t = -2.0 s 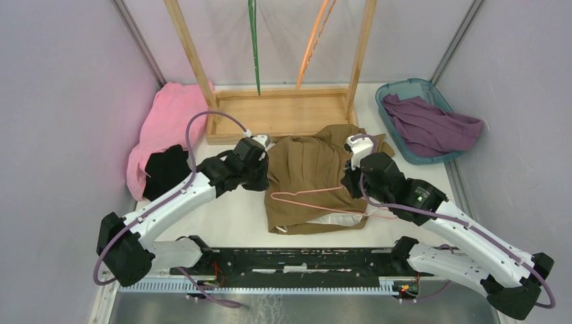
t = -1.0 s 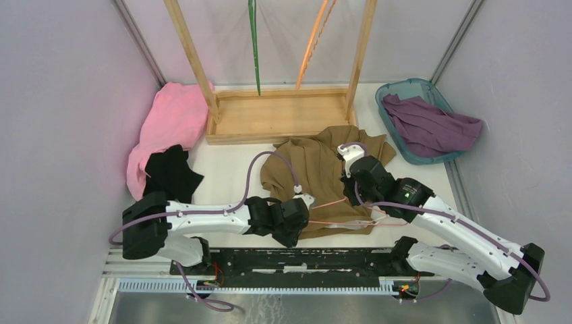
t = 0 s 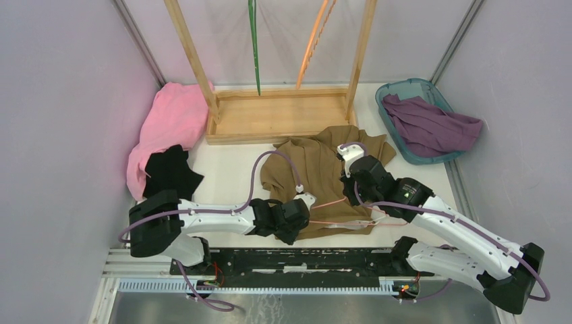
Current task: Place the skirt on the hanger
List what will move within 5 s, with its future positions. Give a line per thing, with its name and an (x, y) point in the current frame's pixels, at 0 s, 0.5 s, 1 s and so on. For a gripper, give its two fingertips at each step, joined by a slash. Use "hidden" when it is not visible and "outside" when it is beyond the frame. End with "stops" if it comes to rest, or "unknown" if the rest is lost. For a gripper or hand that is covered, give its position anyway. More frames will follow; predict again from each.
robot's left gripper: (291, 235)/(295, 238) (291, 237)/(292, 237) (290, 236)/(290, 236) (288, 234)/(289, 235) (288, 239)/(291, 241) (291, 237)/(293, 239) (291, 236)/(293, 238) (289, 240)/(292, 242) (291, 241)/(293, 243) (289, 238)/(289, 238) (280, 215)/(280, 215)

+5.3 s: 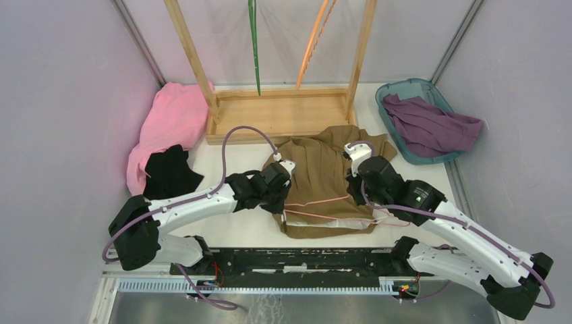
robot's left gripper: (282, 208)/(282, 208) (281, 204)/(281, 204) (295, 236)/(298, 238) (300, 247)/(304, 253) (300, 248)/(305, 254) (301, 246)/(305, 251) (300, 249)/(302, 251) (300, 248)/(301, 249) (296, 237)/(298, 239) (295, 233)/(295, 233) (288, 214)/(288, 214)

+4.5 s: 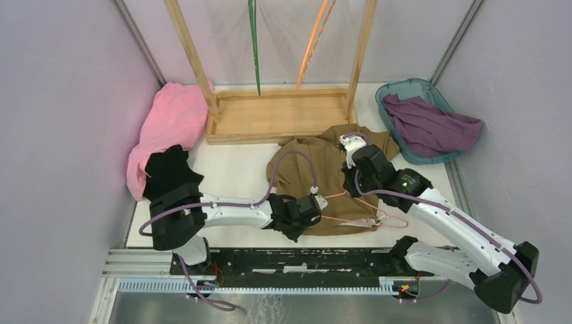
robot's left gripper: (295, 234)/(295, 234) (289, 217)/(289, 217) (287, 211)/(287, 211) (284, 207)/(284, 207) stops
robot's right gripper: (346, 185)/(346, 185) (349, 188)/(349, 188) (348, 191)/(348, 191) (354, 188)/(354, 188) (356, 187)/(356, 187) (353, 191)/(353, 191) (354, 190)/(354, 190) (355, 187)/(355, 187) (356, 186)/(356, 186) stops

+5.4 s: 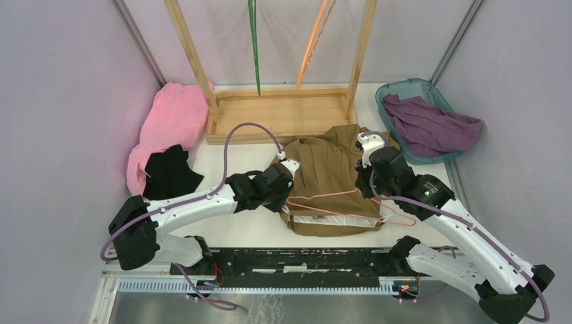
robot's left gripper: (282, 204)/(282, 204) (282, 204)/(282, 204) (282, 204)/(282, 204) (282, 204)/(282, 204) (290, 216)/(291, 217) (296, 236)/(303, 243) (297, 232)/(306, 238) (302, 236)/(310, 242) (301, 239)/(308, 243) (296, 236)/(303, 241) (296, 234)/(296, 234)

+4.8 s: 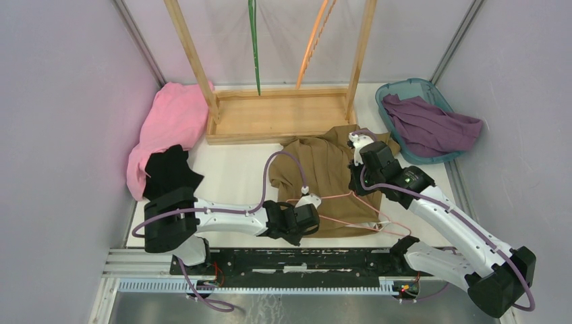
robot's left gripper: (294, 235)/(298, 237) (296, 231)/(296, 231) (284, 214)/(284, 214) (281, 212)/(281, 212) (280, 207)/(280, 207) (281, 204)/(281, 204) (282, 202)/(282, 202) (282, 202)/(282, 202) (282, 202)/(282, 202) (284, 200)/(284, 200) (286, 198)/(286, 198)

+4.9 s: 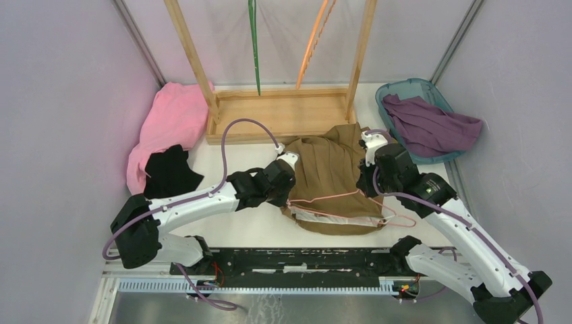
pink wire hanger: (353, 208) (352, 208) (350, 208) (344, 208) (337, 208) stops
robot's left gripper: (286, 198)/(286, 198) (287, 199)/(287, 199) (289, 201)/(289, 201) (298, 197)/(298, 197) (296, 195)/(296, 195) (279, 194)/(279, 194) (278, 210)/(278, 210) (281, 208)/(281, 208) (283, 208)/(283, 208) (291, 206)/(291, 206) (291, 205)/(291, 205)
robot's right gripper: (359, 183)/(359, 183) (358, 184)/(358, 184) (354, 183)/(354, 183) (348, 181)/(348, 181) (339, 181)/(339, 181) stops

